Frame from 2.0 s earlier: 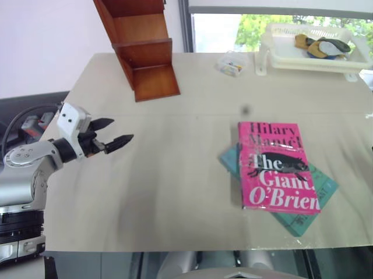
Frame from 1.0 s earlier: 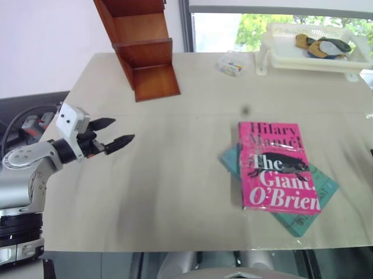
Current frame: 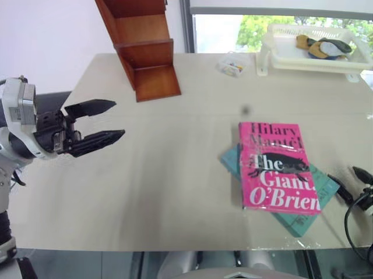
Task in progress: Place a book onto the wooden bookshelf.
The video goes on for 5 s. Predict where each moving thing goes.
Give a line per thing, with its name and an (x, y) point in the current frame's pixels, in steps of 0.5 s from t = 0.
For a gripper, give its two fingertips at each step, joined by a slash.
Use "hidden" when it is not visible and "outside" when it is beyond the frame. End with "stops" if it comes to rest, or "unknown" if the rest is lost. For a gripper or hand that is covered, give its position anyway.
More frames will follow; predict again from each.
pink hardcover book: (276, 165) (255, 163) (244, 157) (236, 153) (230, 151) (219, 151) (208, 148) (201, 148) (196, 148) (195, 148) (199, 148)
teal paperback book: (279, 174) (261, 171) (250, 164) (243, 161) (237, 159) stops
left gripper: (116, 103)/(125, 131) (124, 98)/(130, 130) (123, 96)/(129, 128) (122, 97)/(129, 128) (120, 101)/(126, 133) (113, 115)/(120, 145) (111, 118)/(118, 148) (110, 121)/(118, 149) (108, 120)/(117, 149) (116, 124)/(125, 146) (141, 134)/(148, 141)
right gripper: (328, 174)/(353, 167) (311, 174)/(336, 168) (296, 161)/(322, 154) (285, 151)/(310, 140) (270, 139)/(293, 124) (249, 143)/(268, 127) (235, 140)/(253, 122) (229, 140)/(246, 122) (223, 139)/(240, 121) (234, 142)/(250, 123) (265, 150)/(282, 127)

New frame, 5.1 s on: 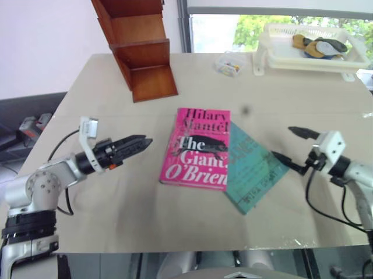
pink hardcover book: (199, 148) (199, 148) (199, 148) (197, 147) (193, 143) (215, 96) (234, 51) (213, 32) (189, 19) (159, 26) (153, 29)
left gripper: (146, 136)/(153, 139) (171, 135)/(168, 144) (181, 136)/(178, 149) (179, 140)/(176, 149) (174, 141)/(173, 146) (196, 104)/(194, 106) (217, 66)/(214, 60) (206, 36)/(204, 31) (191, 14)/(190, 9) (163, 22)/(162, 16) (156, 27)/(155, 20)
right gripper: (272, 152)/(288, 128) (283, 149)/(298, 121) (284, 164)/(291, 133) (293, 181)/(295, 149) (297, 185)/(298, 153) (315, 157)/(319, 130) (340, 124)/(344, 102) (356, 108)/(357, 88) (369, 94)/(366, 75) (368, 89)/(364, 69) (368, 85)/(363, 65)

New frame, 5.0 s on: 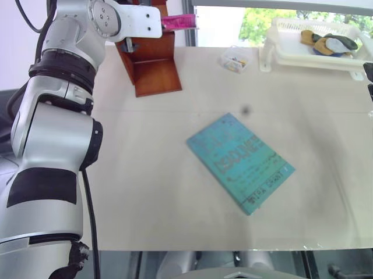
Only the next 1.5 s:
left gripper: (156, 27)/(155, 20) (157, 40)/(150, 25) (159, 54)/(147, 34) (162, 69)/(143, 42)
right gripper: (368, 85)/(363, 65) (368, 92)/(365, 71) (369, 100)/(368, 79) (369, 108)/(371, 88)

